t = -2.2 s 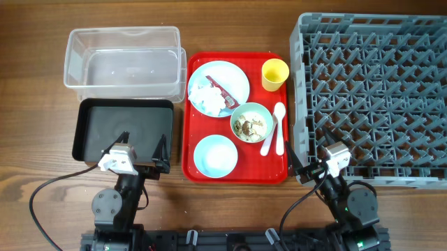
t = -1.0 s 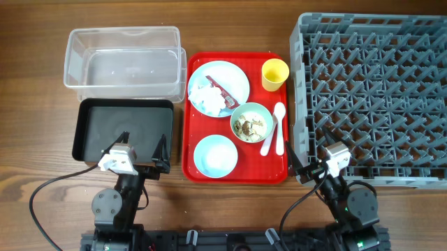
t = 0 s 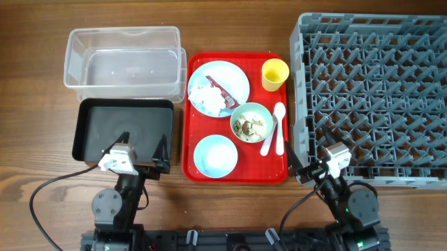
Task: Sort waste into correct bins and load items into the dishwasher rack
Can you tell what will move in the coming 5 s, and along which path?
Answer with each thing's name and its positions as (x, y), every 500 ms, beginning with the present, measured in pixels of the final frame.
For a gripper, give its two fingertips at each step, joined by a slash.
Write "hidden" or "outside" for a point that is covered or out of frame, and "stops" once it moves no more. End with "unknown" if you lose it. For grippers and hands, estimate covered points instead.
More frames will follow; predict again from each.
crumpled white napkin: (207, 98) (207, 98) (207, 98) (207, 98) (207, 98) (207, 98) (209, 98) (207, 86) hidden hidden (139, 68)
red wrapper: (223, 93) (223, 93) (223, 93) (223, 93) (223, 93) (223, 93) (219, 94) (213, 83) (179, 61) (162, 59) (166, 66)
robot's left gripper: (128, 132)/(163, 135) (132, 126)/(168, 135) (129, 90)/(168, 98) (200, 65)/(235, 74) (206, 83)/(240, 84) (201, 92)/(232, 86) (209, 96)/(221, 94) (217, 92)/(217, 92) (175, 45)/(175, 45) (127, 57)/(154, 49) (150, 56)/(180, 50)
robot's right gripper: (286, 141)/(321, 126) (289, 141)/(326, 123) (289, 124)/(328, 102) (274, 120)/(307, 100) (271, 129)/(302, 109) (271, 134)/(302, 116) (267, 132)/(298, 116) stops

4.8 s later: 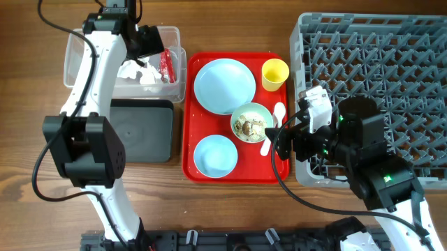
yellow cup: (275, 75) (275, 75) (275, 75) (275, 75) (275, 75) (275, 75) (272, 75) (259, 64) (228, 54) (221, 58) (227, 67)
robot's left gripper: (129, 57)/(159, 48) (207, 58)/(237, 60) (231, 58)/(262, 64) (234, 59)/(266, 65) (248, 64)/(273, 68) (256, 69)/(268, 71) (262, 76)/(263, 76) (252, 75)/(252, 75) (212, 56)/(212, 56) (222, 69)/(222, 68) (223, 78)/(223, 78)
robot's right gripper: (267, 131)/(297, 115) (269, 119)/(301, 105) (300, 129)/(336, 122) (307, 132)/(343, 132) (307, 135)/(343, 135) (307, 135)/(343, 135) (307, 135)/(343, 135) (306, 133)/(342, 133) (263, 108)/(292, 97) (238, 114)/(251, 86) (244, 107)/(256, 77)

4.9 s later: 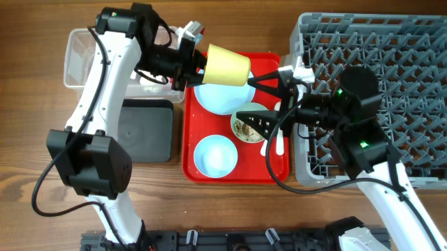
yellow cup: (226, 66) (231, 72) (246, 87) (246, 87) (246, 87) (248, 86) (257, 81) (294, 67) (310, 89) (337, 129) (340, 147)
robot's left gripper: (224, 77)/(224, 77) (229, 82)/(229, 82) (242, 96)/(242, 96) (243, 97)/(243, 97) (242, 97)/(242, 96) (244, 97)/(245, 97) (244, 97)/(246, 94) (241, 93)/(246, 90) (228, 91)/(236, 91) (217, 87)/(228, 88) (211, 86)/(224, 88)
robot's right gripper: (239, 112)/(250, 81) (255, 100)/(264, 69) (255, 107)/(256, 77) (252, 106)/(251, 81) (251, 106)/(251, 81) (249, 106)/(248, 83) (256, 100)/(255, 78) (303, 74)/(304, 67) (304, 91)/(315, 95) (337, 129)/(358, 141) (335, 144)/(357, 157)

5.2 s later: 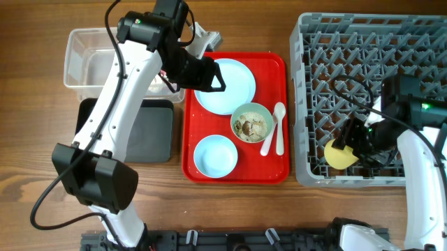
yellow cup: (342, 153) (330, 156) (326, 159) stops
robot's left gripper: (211, 86)/(224, 88) (210, 86)/(224, 89) (210, 86)/(224, 89) (210, 86)/(224, 89) (204, 78)/(218, 78) (171, 66)/(188, 64) (212, 80)/(234, 83) (262, 118)/(281, 127) (267, 124)/(276, 128) (267, 127)/(274, 131) (270, 129)/(270, 129)
robot's right gripper: (334, 146)/(357, 158) (322, 149)/(345, 159) (321, 147)/(347, 159) (321, 133)/(347, 144) (293, 109)/(316, 115) (264, 115)/(286, 119) (330, 90)/(356, 104) (367, 95)/(395, 114) stops

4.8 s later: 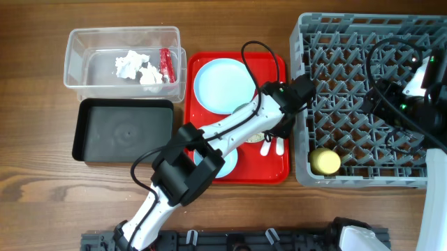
green bowl: (251, 123) (250, 121) (201, 111) (167, 109) (155, 121) (142, 126) (132, 119) (129, 110) (137, 108) (151, 109) (163, 110)
rice and food scraps: (250, 127) (249, 125) (201, 115) (166, 113) (152, 125) (136, 134) (125, 139) stops
robot's left gripper: (269, 128)/(271, 129) (268, 129)/(269, 129) (244, 105)/(244, 105) (182, 97)/(183, 97) (166, 113)/(166, 113) (140, 116)/(140, 116) (121, 107)/(121, 107) (117, 99)/(117, 99) (113, 93)/(113, 93) (116, 94)/(116, 94) (181, 92)/(181, 92)

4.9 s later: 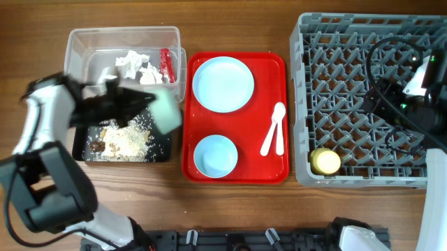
green bowl: (163, 110) hidden hidden (254, 125) (254, 125) (254, 125) (254, 125) (254, 119) (278, 96) (321, 48) (349, 19)
robot's left gripper: (159, 97)/(159, 97) (260, 116)/(260, 116) (265, 126)/(274, 129) (215, 94)/(233, 93) (154, 91)/(189, 77) (147, 93)/(183, 80) stops
robot's right gripper: (366, 96)/(396, 112) (365, 96)/(395, 112) (363, 96)/(394, 112) (327, 88)/(354, 97) (251, 107)/(272, 108) (261, 111)/(278, 111) (266, 111)/(279, 110) (272, 119)/(273, 119) (289, 106)/(289, 106) (371, 51)/(371, 51) (360, 19)/(360, 19)

